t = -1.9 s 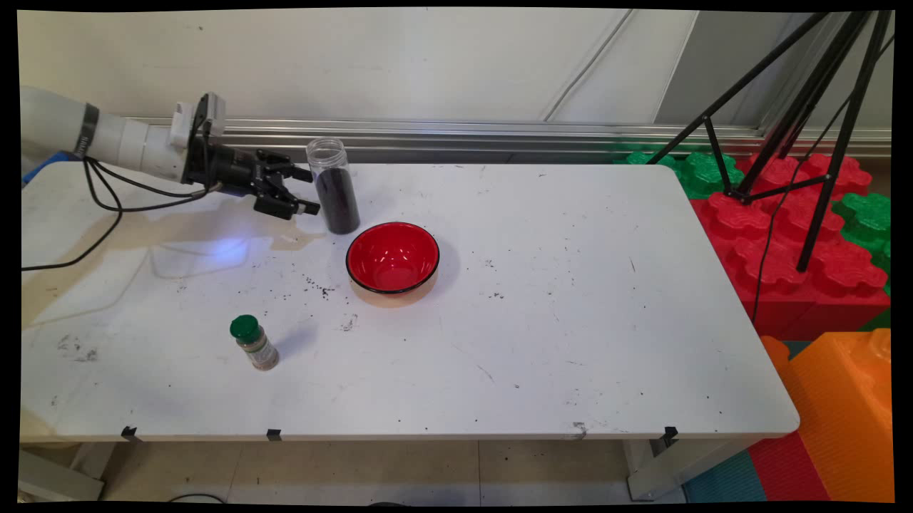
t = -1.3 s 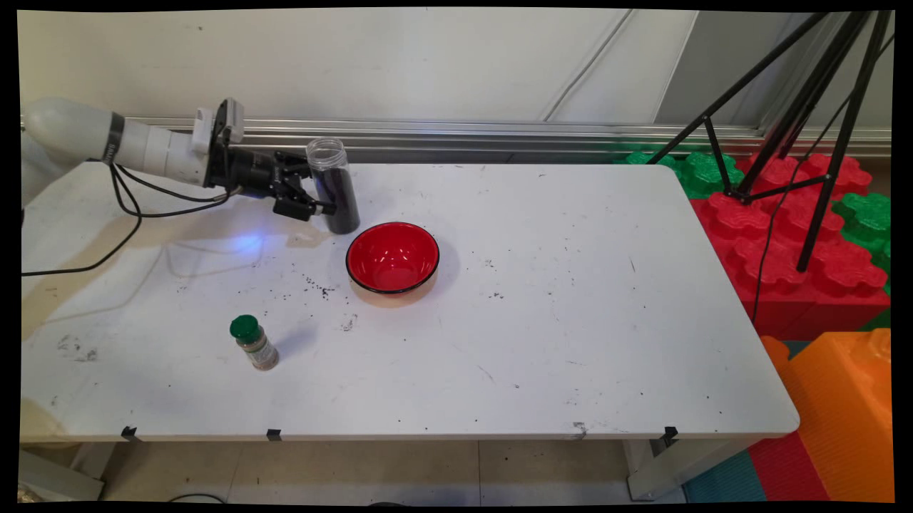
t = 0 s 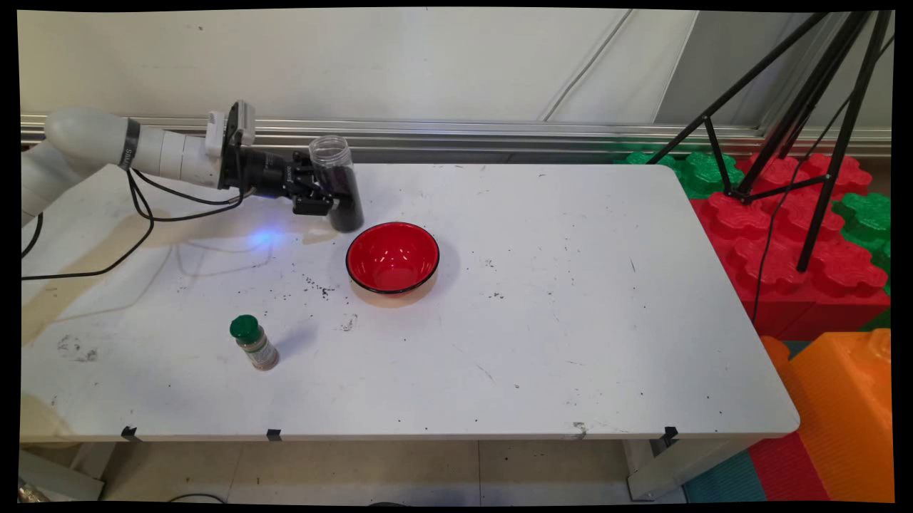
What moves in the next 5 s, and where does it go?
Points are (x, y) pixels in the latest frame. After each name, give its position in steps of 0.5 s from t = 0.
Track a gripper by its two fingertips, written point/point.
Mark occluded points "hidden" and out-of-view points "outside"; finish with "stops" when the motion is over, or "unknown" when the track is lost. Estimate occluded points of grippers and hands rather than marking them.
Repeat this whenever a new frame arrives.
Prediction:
clear jar of black seeds: (338, 184) (346, 174) (354, 163) (363, 153) (370, 158) (375, 166) (377, 171) (381, 172) stops
black robot gripper: (344, 201)/(337, 171) (348, 193)/(343, 163) (354, 183)/(349, 153) (363, 175)/(360, 145) (375, 181)/(372, 145) (387, 190)/(383, 147) (389, 194)/(392, 153) (394, 192)/(401, 157) (394, 184)/(402, 159) (394, 178)/(403, 160) (396, 173)/(404, 161)

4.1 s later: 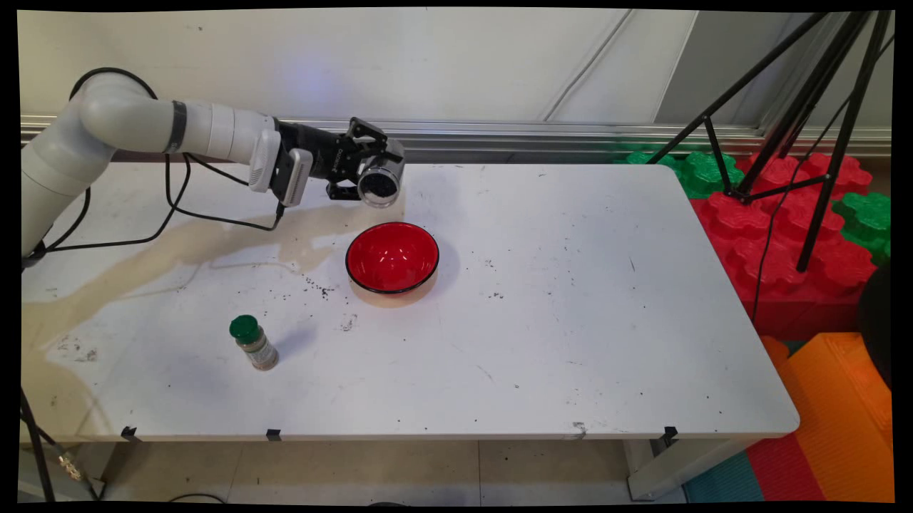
clear jar of black seeds: (381, 172) (383, 171) (385, 170) (388, 170) (391, 169) (393, 167) (396, 166) (398, 165) (401, 165) (400, 163) (393, 162)
black robot gripper: (394, 182)/(402, 160) (395, 177)/(403, 161) (396, 171)/(405, 161) (398, 168)/(407, 162) (401, 165)/(409, 162) (404, 162)/(411, 163) (407, 159)/(414, 164) (410, 157)/(418, 164) (412, 156)/(421, 164) (411, 156)/(419, 160) (403, 161)/(411, 154)

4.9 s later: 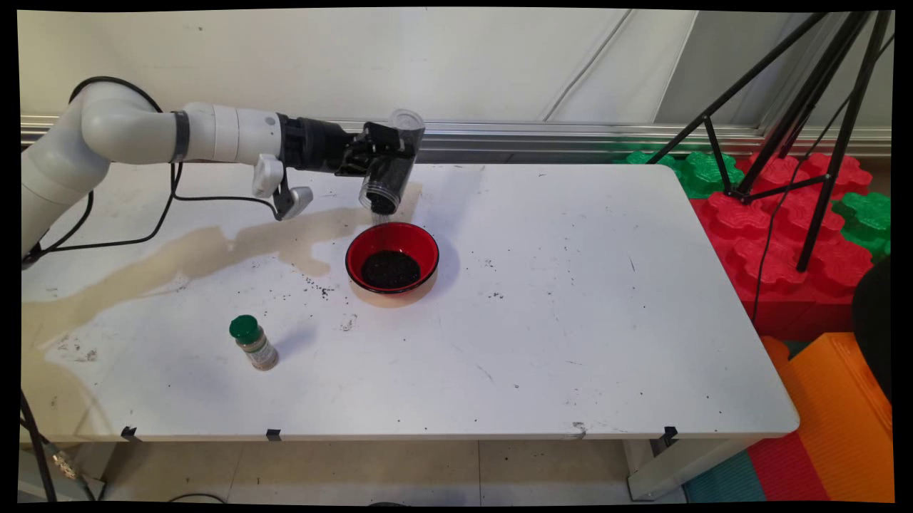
clear jar of black seeds: (394, 161) (385, 165) (376, 166) (368, 157) (362, 143) (361, 129) (363, 119) (364, 124) (365, 137) (364, 150) (362, 162)
black robot gripper: (404, 160)/(412, 154) (396, 167)/(405, 156) (388, 173)/(396, 153) (380, 174)/(386, 141) (374, 165)/(379, 127) (371, 152)/(376, 117) (369, 143)/(372, 111) (369, 146)/(370, 118) (370, 158)/(370, 131) (369, 170)/(368, 144) (367, 182)/(365, 157)

